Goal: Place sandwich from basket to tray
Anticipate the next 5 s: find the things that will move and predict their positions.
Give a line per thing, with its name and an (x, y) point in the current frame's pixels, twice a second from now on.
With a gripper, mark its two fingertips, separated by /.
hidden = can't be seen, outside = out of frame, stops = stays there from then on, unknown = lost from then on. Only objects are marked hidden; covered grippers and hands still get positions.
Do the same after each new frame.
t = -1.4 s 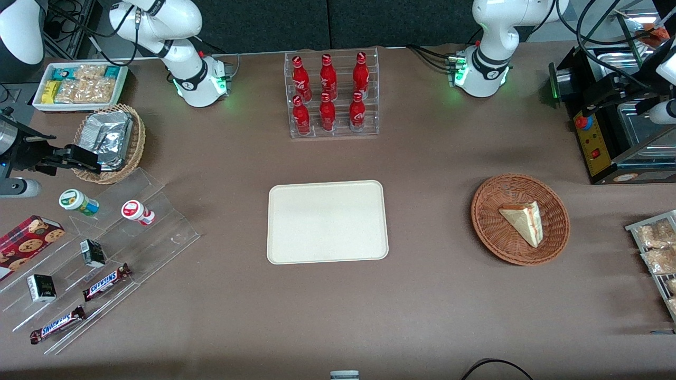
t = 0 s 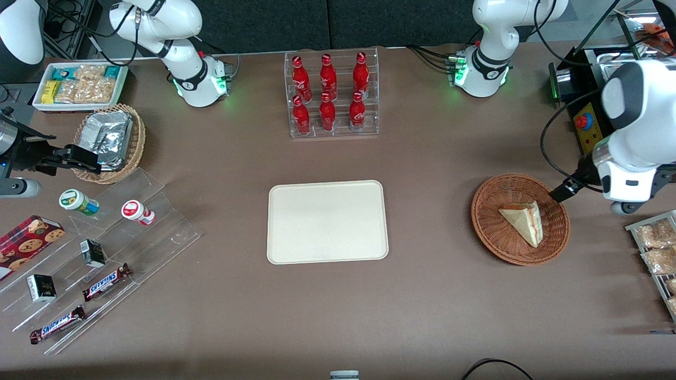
wrapped triangular sandwich: (525, 222) (525, 222) (525, 222) (525, 222) (525, 222) (525, 221) (529, 217) (523, 206) (483, 197) (416, 208) (386, 214)
gripper: (553, 196)/(577, 174) (545, 206)/(562, 184) (538, 215)/(554, 193) (533, 220)/(548, 199) (518, 222)/(534, 203) (516, 219)/(528, 206) (526, 212)/(531, 206) (528, 194)/(532, 190) (479, 178)/(484, 176) (394, 189)/(400, 188) (346, 204)/(351, 204)

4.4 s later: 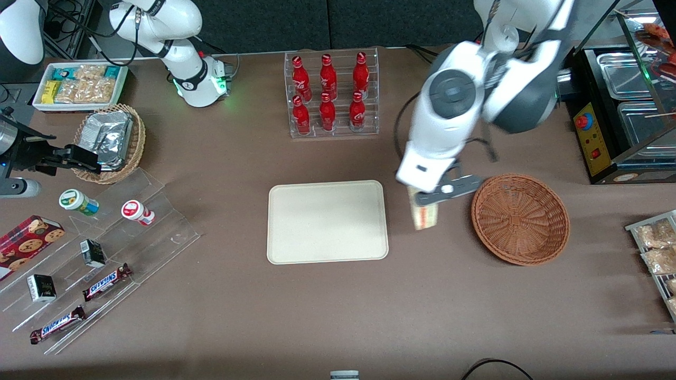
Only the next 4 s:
wrapped triangular sandwich: (424, 206) (394, 212) (365, 219) (340, 225) stops
gripper: (417, 184)/(423, 182) (353, 201)/(358, 200) (336, 207)/(341, 206) (338, 212)/(342, 211) (327, 214)/(349, 210) (321, 206)/(353, 200) (353, 190)/(390, 180) (391, 177)/(431, 167) (457, 164)/(501, 155)

